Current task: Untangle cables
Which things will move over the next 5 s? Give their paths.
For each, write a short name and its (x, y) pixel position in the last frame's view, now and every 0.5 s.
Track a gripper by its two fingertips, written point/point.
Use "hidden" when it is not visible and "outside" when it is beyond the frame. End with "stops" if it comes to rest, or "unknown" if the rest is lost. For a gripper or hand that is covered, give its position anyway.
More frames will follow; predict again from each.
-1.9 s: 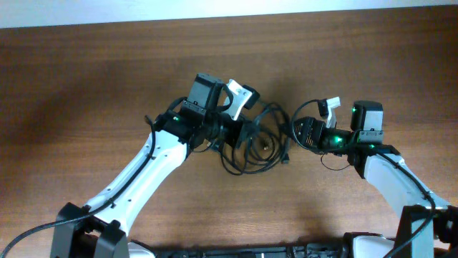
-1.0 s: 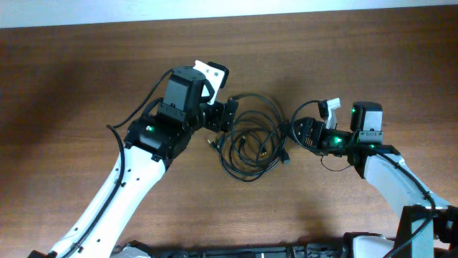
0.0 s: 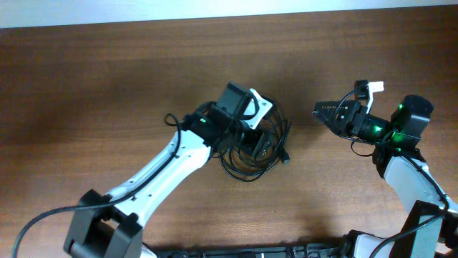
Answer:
black cable 1: (251, 139) (246, 120) (241, 101) (231, 97) (213, 116) (208, 122) (213, 122) (225, 134) (225, 134) (190, 87) (143, 47)
black cable 2: (252, 142) (252, 129) (251, 117) (248, 108) (238, 104) (235, 102) (235, 102) (235, 102) (235, 102) (233, 99) (231, 97)
black cable 3: (254, 148) (258, 143) (262, 138) (263, 137) (259, 144) (258, 147) (258, 147) (258, 147) (258, 147) (258, 143) (257, 140)
robot's left gripper: (254, 131)/(271, 141) (262, 120)/(262, 120) (265, 96)/(265, 96) (144, 28)/(144, 28) (144, 70)/(144, 70) (179, 105)/(179, 105) (172, 86)/(195, 87) (212, 88)/(242, 81) (200, 100)/(212, 118) (194, 88)/(194, 88) (127, 54)/(127, 54)
robot's right gripper: (317, 106)/(314, 111) (308, 110)/(305, 115) (261, 132)/(277, 141) (284, 142)/(309, 156) (273, 146)/(299, 154) (266, 141)/(292, 142) (284, 129)/(318, 129) (293, 135)/(327, 139) (293, 135)/(327, 140) (293, 135)/(327, 140) (291, 141)/(325, 145)

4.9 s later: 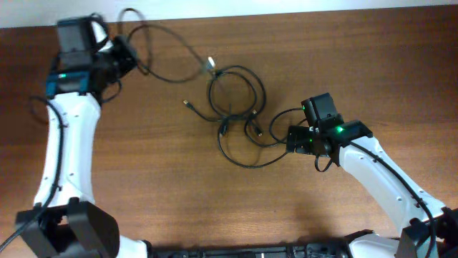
black cable 1: (162, 50) (68, 36) (82, 66) (91, 79) stops
black cable 2: (231, 97) (231, 97) (231, 97) (231, 97) (231, 97) (231, 97) (230, 96) (228, 95) (225, 94) (229, 93) (199, 113)
black cable 3: (258, 140) (257, 139) (257, 138) (257, 138) (257, 138) (257, 138) (257, 138) (256, 137) (255, 137) (252, 136) (240, 139)
robot's left gripper: (134, 51)/(134, 51) (40, 42)/(40, 42) (73, 83)/(73, 83) (51, 101)/(70, 70) (151, 88)/(187, 78) (223, 76)/(254, 83) (262, 102)/(277, 108) (251, 88)/(277, 98) (249, 97)/(266, 104) (257, 103)/(257, 103) (207, 92)/(207, 92)
robot's right gripper: (291, 141)/(325, 145) (291, 140)/(325, 145) (289, 141)/(323, 145) (289, 141)/(323, 145) (303, 133)/(340, 138) (326, 159)/(365, 166) (327, 160)/(365, 167) (327, 160)/(365, 167) (327, 162)/(366, 169) (326, 162)/(365, 170) (320, 152)/(357, 159)

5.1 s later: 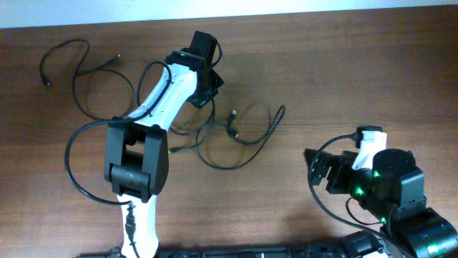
black cable 1: (89, 80) (89, 80) (89, 80) (89, 80) (89, 80) (89, 80) (89, 80) (89, 80) (86, 82) (78, 89) (78, 89)
black cable 2: (192, 117) (191, 124) (188, 124) (188, 124) (185, 125) (185, 118) (185, 118) (182, 117) (131, 142) (69, 171) (83, 138)
black cable 3: (238, 140) (236, 142) (225, 158) (228, 152) (283, 129) (268, 156) stops
robot's left gripper: (209, 93)/(209, 93) (205, 94)/(205, 94) (195, 94)/(195, 94) (195, 95)/(195, 95) (193, 98)/(193, 98) (193, 98)/(218, 94) (212, 107)/(213, 107) (210, 107)/(210, 107) (140, 113)/(140, 113) (1, 143)/(1, 143) (116, 115)/(116, 115)
robot's right gripper: (306, 152)/(340, 154) (239, 152)/(264, 148) (192, 177)/(206, 159) (203, 160)/(203, 160) (314, 121)/(314, 121) (292, 138)/(323, 136) (293, 143)/(324, 141) stops

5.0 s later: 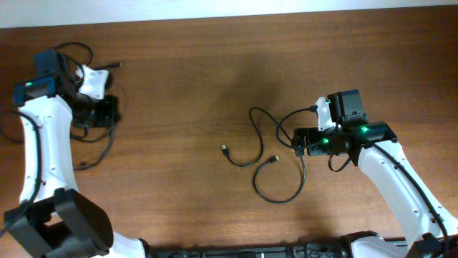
black cable 1: (78, 89) (78, 89) (78, 89) (78, 89) (78, 89) (78, 89) (78, 89) (78, 89) (78, 89) (77, 87) (47, 86)
black cable 2: (83, 138) (135, 143) (94, 120) (59, 107) (48, 131) (37, 156) (29, 177) (29, 183) (29, 190) stops
robot's left gripper: (116, 115)/(116, 115) (125, 126)/(125, 126) (137, 134)/(137, 134) (70, 86)/(70, 86) outside outside (5, 147)/(12, 140) (77, 121)/(80, 118) (104, 124)/(123, 123) (100, 102)/(100, 102) (24, 96)/(54, 76)

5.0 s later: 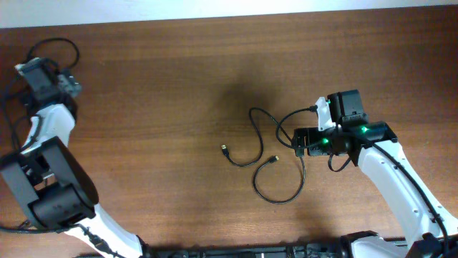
black cable 3: (268, 156) (268, 156) (268, 156) (268, 156) (268, 156) (268, 156) (268, 156) (268, 156) (264, 153) (232, 137) (161, 115)
robot's left gripper: (24, 96)/(54, 76) (156, 74)/(189, 73) (191, 100)/(224, 95) (153, 103)/(194, 98) (174, 145)/(209, 144) (207, 137)/(236, 138) (219, 134)/(248, 138) (246, 128)/(273, 129) (287, 137)/(290, 136) (237, 112)/(237, 112) (180, 95)/(180, 95)
robot's right gripper: (293, 143)/(325, 141) (293, 143)/(325, 141) (293, 143)/(325, 141) (291, 136)/(323, 134) (264, 139)/(283, 135) (266, 132)/(283, 134) (279, 132)/(302, 134) (305, 135)/(335, 147) (327, 134)/(355, 154) (326, 137)/(354, 158) (322, 138)/(349, 159)

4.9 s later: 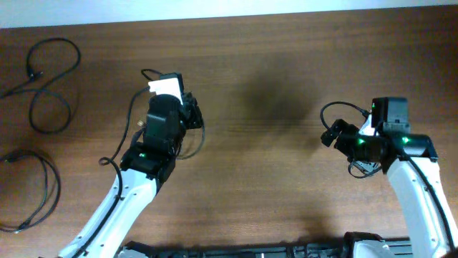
black cable 3: (170, 117) (124, 108) (105, 109) (105, 114) stops
robot's left gripper: (189, 93)/(189, 93) (110, 70)/(110, 70) (109, 81)/(123, 76) (117, 64)/(156, 64) (75, 94)/(122, 82) (73, 119)/(118, 106) (82, 148)/(124, 139) (47, 180)/(98, 159) (55, 230)/(103, 207) (60, 241)/(107, 219) (64, 202)/(116, 188)
robot's right gripper: (323, 136)/(350, 157) (320, 145)/(348, 166) stops

